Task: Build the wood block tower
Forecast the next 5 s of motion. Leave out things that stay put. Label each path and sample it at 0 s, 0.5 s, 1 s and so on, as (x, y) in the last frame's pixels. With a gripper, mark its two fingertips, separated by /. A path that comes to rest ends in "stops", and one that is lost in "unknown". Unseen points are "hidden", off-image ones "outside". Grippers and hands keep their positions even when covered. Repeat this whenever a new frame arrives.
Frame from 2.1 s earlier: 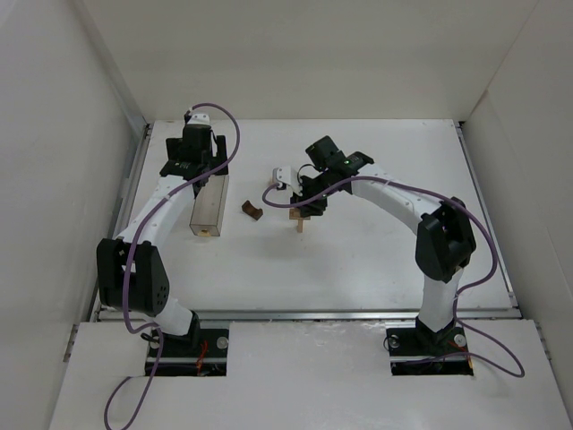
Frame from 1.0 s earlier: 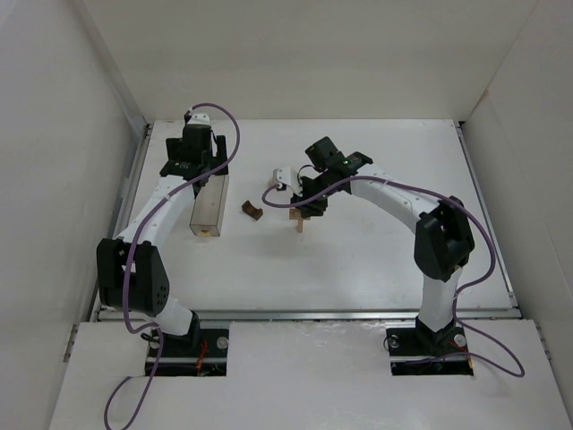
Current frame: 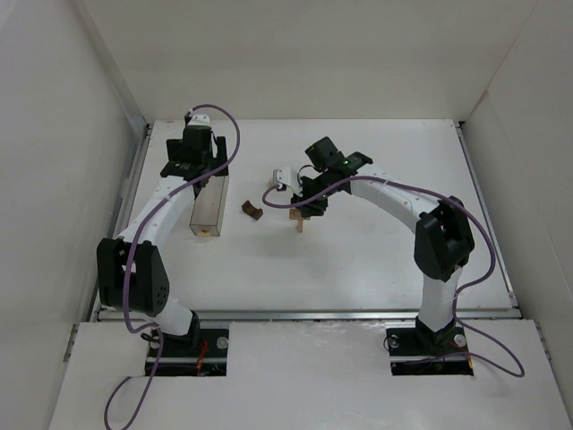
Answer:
light wood cylinder: (274, 183) (274, 183) (274, 183) (274, 183) (274, 183) (274, 183) (274, 183) hidden hidden (306, 153) (307, 157)
robot's left gripper: (183, 167)/(217, 165) (183, 166)/(217, 164) (183, 166)/(217, 164) (198, 160)/(230, 165) (259, 164)/(285, 175) (262, 179)/(281, 185) (269, 184)/(276, 187) (266, 181)/(273, 185) (263, 129)/(270, 135) (297, 146)/(301, 157) (302, 148)/(305, 158)
robot's right gripper: (302, 216)/(302, 207) (303, 218)/(302, 206) (303, 226)/(303, 199) (306, 204)/(308, 173) (330, 139)/(361, 122) (328, 150)/(359, 139) (328, 150)/(359, 139) (329, 152)/(360, 141) (355, 118)/(386, 113) (338, 136)/(357, 117) (318, 166)/(324, 147)

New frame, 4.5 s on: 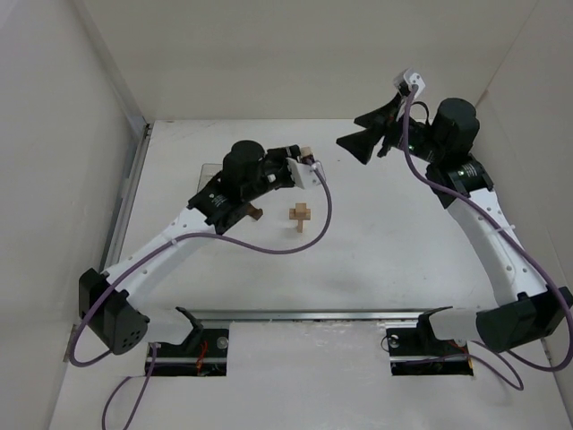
light wood cylinder: (306, 153) (307, 157) (307, 160) (304, 157) (304, 157) (303, 156) (307, 157) (318, 167) hidden hidden hidden
robot's left gripper: (299, 149)/(302, 159) (302, 149)/(305, 159) (299, 153)/(302, 162) (297, 149)/(301, 156) (297, 150)/(301, 158) (296, 150)/(300, 158) (291, 148)/(302, 174) (278, 132)/(293, 160) (312, 152)/(322, 172) (311, 160)/(321, 170) (316, 163)/(323, 169)
robot's right gripper: (337, 139)/(354, 120) (317, 166)/(323, 148) (314, 165)/(321, 149) (304, 169)/(312, 151) (301, 166)/(308, 148) (302, 162)/(305, 153) (305, 162)/(310, 153) (315, 173)/(321, 163) (314, 176)/(319, 165) stops

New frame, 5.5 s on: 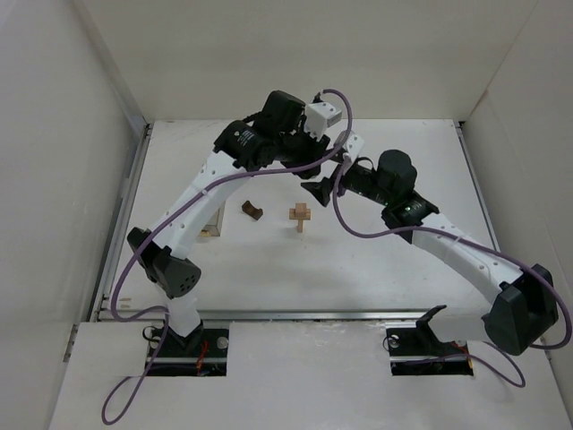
robot's left gripper: (312, 165)/(319, 171) (305, 187)/(311, 193) (301, 204)/(308, 210) (304, 196)/(311, 201) (303, 200)/(309, 206) (302, 202)/(309, 207) (302, 202)/(308, 207) (302, 201)/(309, 206) (303, 201)/(309, 206) (300, 198)/(312, 209) (298, 196)/(314, 211)
robot's right gripper: (301, 182)/(319, 154) (321, 211)/(339, 181) (331, 224)/(349, 195) stops

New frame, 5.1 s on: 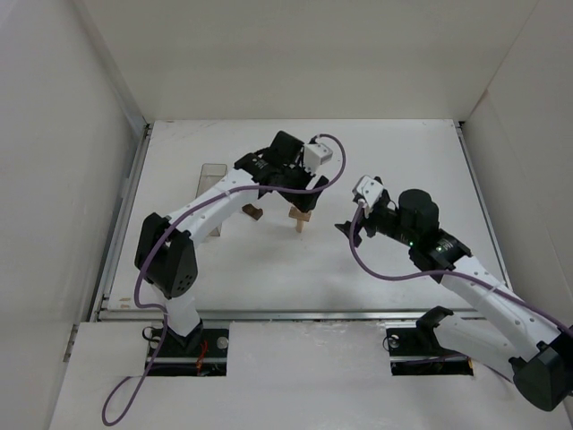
dark brown arch block: (252, 211) (252, 211) (252, 211) (252, 211) (252, 211) (252, 211) (254, 210) (256, 199) (265, 162) (276, 150) (279, 148)
robot's left gripper: (295, 189)/(314, 206) (255, 138)/(282, 148) (241, 189)/(250, 192) (241, 203)/(251, 207) (237, 204)/(251, 210) (236, 206)/(250, 211) (245, 206)/(250, 207) (247, 196)/(250, 198) (253, 160)/(257, 161) (265, 147)/(269, 148) (269, 146)/(273, 146)
robot's right gripper: (334, 224)/(353, 195) (333, 222)/(352, 194) (333, 222)/(352, 194) (340, 217)/(362, 190) (369, 205)/(399, 185) (367, 209)/(396, 189) (365, 210)/(393, 189) (362, 211)/(390, 190) (350, 195)/(377, 180) (294, 144)/(314, 146) (287, 142)/(306, 146)

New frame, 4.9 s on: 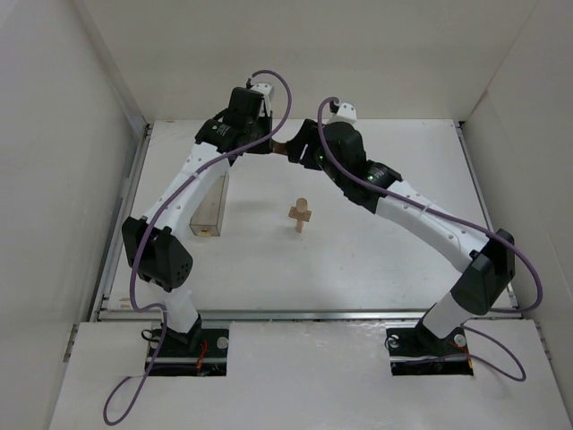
dark brown arch block: (278, 148) (280, 148) (286, 149) (286, 151) (287, 153) hidden (309, 167) (307, 190) (304, 199) stops
robot's left gripper: (268, 146)/(272, 146) (271, 146)/(275, 146) (277, 147)/(281, 148) (277, 151)/(281, 152) (278, 153)/(282, 153) (265, 148)/(298, 153) (213, 129)/(251, 123) (187, 134)/(223, 120) stops
robot's right gripper: (287, 144)/(307, 148) (286, 146)/(303, 149) (287, 148)/(301, 151) (291, 149)/(302, 151) (294, 150)/(299, 151) (298, 150)/(302, 151) (318, 157)/(322, 158) (316, 189)/(320, 191) (313, 194)/(317, 195) stops

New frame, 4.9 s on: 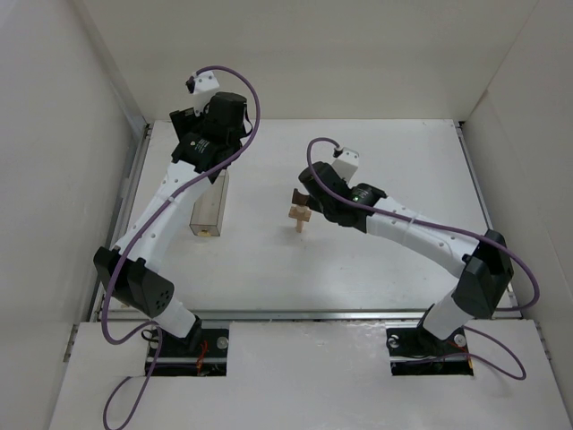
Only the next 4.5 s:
robot's right gripper: (313, 195)/(317, 196) (312, 196)/(316, 197) (312, 197)/(316, 198) (311, 196)/(316, 197) (310, 195)/(314, 197) (308, 195)/(316, 197) (306, 192)/(323, 197) (398, 133)/(428, 156) (483, 141)/(518, 171) (447, 146)/(482, 168)

